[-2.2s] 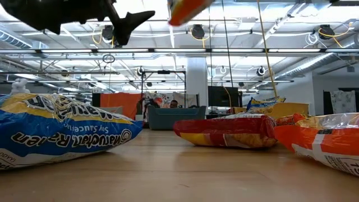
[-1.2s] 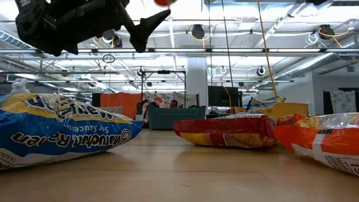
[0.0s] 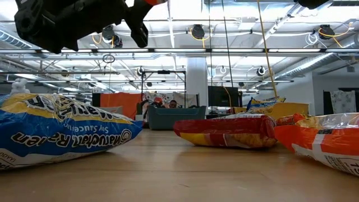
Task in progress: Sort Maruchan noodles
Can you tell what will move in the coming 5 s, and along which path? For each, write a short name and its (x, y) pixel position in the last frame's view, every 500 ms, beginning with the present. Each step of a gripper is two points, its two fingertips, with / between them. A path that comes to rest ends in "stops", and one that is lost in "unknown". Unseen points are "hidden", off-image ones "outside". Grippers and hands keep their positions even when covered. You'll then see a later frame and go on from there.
orange chicken ramen packet: (171, 0) (171, 0) (171, 11) (153, 24) (133, 46) (112, 65) (93, 79) (87, 98) (95, 106) (102, 108) (102, 108)
robot's left gripper: outside outside (162, 19)/(156, 5) (148, 29)/(146, 18) (124, 62)/(126, 55) (110, 55)/(114, 51) (87, 82)/(91, 82) (82, 90)/(85, 92) (83, 87)/(90, 91) (97, 88)/(104, 89) (125, 82)/(128, 80)

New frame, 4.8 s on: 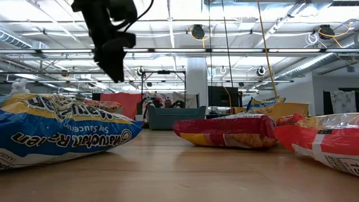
robot's left gripper: (118, 83)/(123, 81) (130, 79)/(131, 75) (121, 66)/(115, 55) (119, 25)/outside outside outside outside outside (117, 5)/outside (129, 17)/outside (140, 30)/(132, 2)
robot's right gripper: outside outside outside outside outside outside outside outside/(341, 25) outside/(354, 67) outside/(318, 125) (337, 122)/(261, 118)

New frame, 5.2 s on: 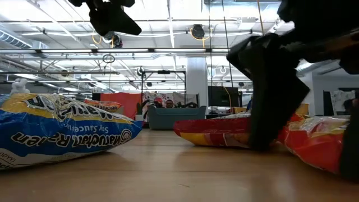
orange chicken ramen packet: (334, 144) (331, 146) (329, 136) (285, 81) (231, 16) (224, 11) (238, 3) hidden hidden hidden hidden
robot's left gripper: (140, 33)/(133, 6) (140, 32)/(132, 4) (143, 34)/(136, 9) (151, 32)/(147, 8) (156, 26)/outside (163, 56)/(167, 37) (211, 58)/(213, 25) (244, 1)/outside outside outside outside
robot's right gripper: (311, 116)/(251, 118) (331, 141)/(283, 141) (308, 130)/(301, 130) outside outside outside outside outside outside outside outside

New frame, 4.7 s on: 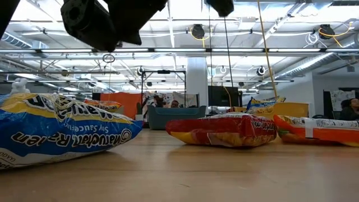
orange chicken ramen packet: hidden hidden (292, 153) (292, 153) (292, 153) (292, 153) (292, 153) (286, 154) (279, 156) (272, 158) (292, 104)
robot's left gripper: outside outside outside outside outside outside outside outside outside (292, 6)/outside (289, 18)/outside
robot's right gripper: outside outside outside outside outside outside outside outside outside (348, 110)/(348, 110) (279, 38)/(279, 38)

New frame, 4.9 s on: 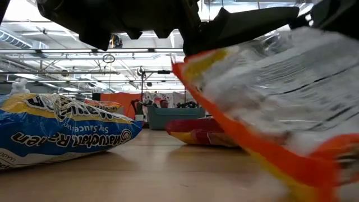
orange chicken ramen packet: (292, 104) (294, 104) (264, 93) (249, 86) (235, 79) (220, 73) (204, 41) (152, 31) (120, 51) (110, 71) (99, 90)
robot's left gripper: (290, 13)/outside (285, 32)/outside (241, 47)/outside (230, 66)/(233, 18) (231, 72)/(244, 37) (230, 73)/(238, 61) (222, 55)/(228, 44) (154, 29)/(159, 26) (114, 61)/(120, 62) (111, 79)/(116, 81) (102, 87)/(109, 89)
robot's right gripper: (284, 45)/(283, 45) (278, 38)/(278, 38) (277, 30)/(277, 30) (251, 23)/(251, 23) (231, 23)/(231, 23) (233, 26)/(233, 26) outside (280, 5)/(283, 4) (282, 15)/(283, 16) stops

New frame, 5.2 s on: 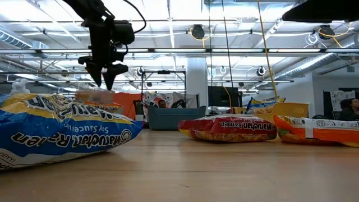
orange chicken ramen packet: (95, 98) (98, 102) (101, 105) stops
dark red ramen packet: (228, 128) (228, 128) (228, 128) (228, 128) (228, 128) (228, 128) (225, 130) (219, 131) (218, 130) stops
robot's left gripper: (100, 86)/(110, 90) (116, 73)/(126, 73) (129, 42)/(138, 35) (136, 24)/(141, 11) outside outside outside outside (131, 17)/(118, 2) (138, 34)/(127, 27) (158, 30)/(150, 21)
robot's right gripper: (283, 13)/(282, 16) (285, 26)/(284, 27) (274, 29)/(268, 35) (230, 50)/(223, 52) (221, 110)/(214, 99) (212, 128)/(201, 113) (222, 138)/(209, 128) (217, 137)/(217, 137) (212, 88)/(212, 88) (243, 97)/(232, 93) (257, 120)/(232, 111)

